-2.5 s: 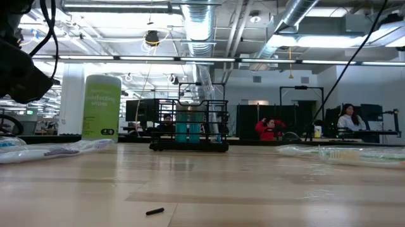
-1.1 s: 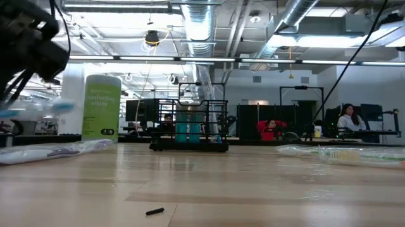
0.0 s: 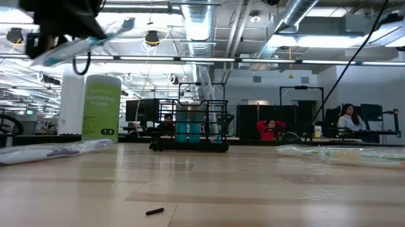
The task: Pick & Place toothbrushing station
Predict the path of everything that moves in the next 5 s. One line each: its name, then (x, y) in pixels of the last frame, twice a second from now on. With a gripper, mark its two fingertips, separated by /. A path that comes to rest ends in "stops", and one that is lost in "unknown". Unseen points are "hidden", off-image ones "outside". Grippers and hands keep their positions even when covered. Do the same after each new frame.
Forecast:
robot's left gripper: (104, 42)/(104, 42) (151, 5)/(151, 4) outside outside outside outside outside outside outside outside outside

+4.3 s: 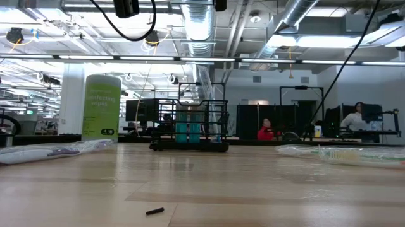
wrapped blue toothbrush: hidden hidden hidden hidden (192, 6) (204, 19) (229, 33) (223, 41) (218, 52) (216, 59) (213, 75)
robot's left gripper: outside outside outside outside outside outside outside (168, 13)/outside stops
robot's right gripper: outside outside outside outside outside (202, 4)/(203, 4) (229, 25)/(229, 25) (223, 33)/(223, 33) (217, 43)/(217, 44) (216, 52)/(216, 52) (211, 69)/(211, 69)

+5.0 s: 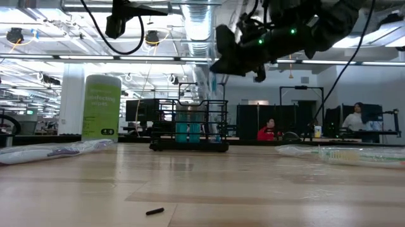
wrapped blue toothbrush: (213, 75) (214, 90) (216, 103) stops
wrapped orange toothbrush: (371, 158) (371, 158) (371, 158) (371, 158) (371, 158) (371, 158) (371, 158) (371, 158) (371, 158) (358, 158) (355, 159)
wrapped green toothbrush: (330, 152) (330, 152) (330, 152) (330, 152) (330, 152) (330, 152) (330, 152) (330, 152) (329, 152) (315, 151) (311, 151)
robot's left gripper: (168, 13)/outside (168, 13)/outside (168, 13)/outside (168, 13)/outside (132, 43)/(138, 28) (126, 27)/(131, 13) (143, 17)/(146, 3) (144, 10)/outside (141, 1)/outside stops
robot's right gripper: (211, 69)/(211, 69) (215, 79)/(215, 79) (216, 92)/(218, 93) (212, 72)/(223, 79) (232, 13)/(241, 29) (302, 11)/(305, 39) outside outside outside (398, 152)/(385, 157) (355, 112)/(340, 123)

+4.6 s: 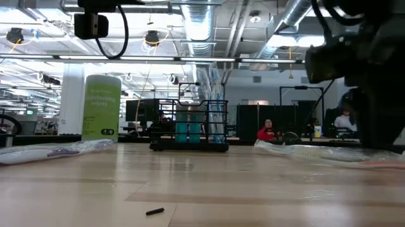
wrapped orange toothbrush: (354, 158) (355, 159) (356, 160) (357, 160) (298, 90) (240, 18) (222, 24) (216, 37) (213, 51) (216, 64) (218, 79)
wrapped green toothbrush: (311, 151) (311, 151) (310, 151) (309, 151) (298, 150) (294, 150) stops
robot's left gripper: (143, 1)/outside outside outside outside outside outside (154, 8)/outside (156, 13)/(159, 0) stops
robot's right gripper: (383, 150)/(372, 155) (361, 130)/(345, 137) (384, 172)/(363, 173) (374, 187)/(373, 186) (286, 80)/(286, 81) outside (218, 10)/(218, 10) (219, 27)/(219, 27) (211, 52)/(211, 52) (215, 60)/(215, 60) (217, 73)/(217, 73)

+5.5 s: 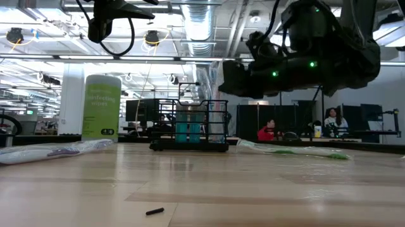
robot's left gripper: (155, 15)/(158, 3) (155, 15)/(158, 4) (155, 16)/(158, 4) (155, 15)/(158, 3) (151, 4)/outside (151, 1)/outside (156, 1)/outside (157, 7)/outside (135, 32)/(137, 27) (142, 34)/(143, 33) (146, 23)/(147, 21)
robot's right gripper: (220, 89)/(220, 89) (219, 97)/(219, 97) (216, 93)/(221, 94) (224, 34)/(237, 46) outside/(267, 6) (277, 45)/(281, 58) (278, 105)/(277, 109) (276, 89)/(279, 97) (275, 80)/(277, 90) (314, 126)/(316, 128) (390, 109)/(398, 112)

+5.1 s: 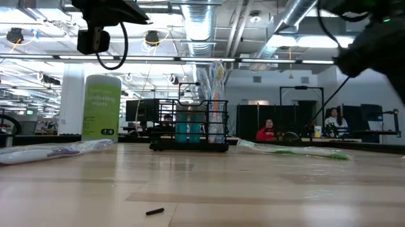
wrapped pink toothbrush: hidden hidden hidden hidden hidden (379, 93) (356, 63) (348, 45) (363, 41) (375, 38) hidden
robot's left gripper: (146, 22)/(147, 20) (148, 17)/(148, 15) (150, 13)/(150, 11) (155, 11)/(155, 8) (160, 9)/(160, 6) (162, 11)/(162, 9) (163, 10)/(163, 7) (162, 7)/(163, 5) (163, 9)/(164, 6) (164, 12)/(165, 10) outside
robot's right gripper: outside outside outside outside outside outside (304, 30)/(305, 31) (387, 56)/(387, 56) outside (386, 28)/(386, 28) outside

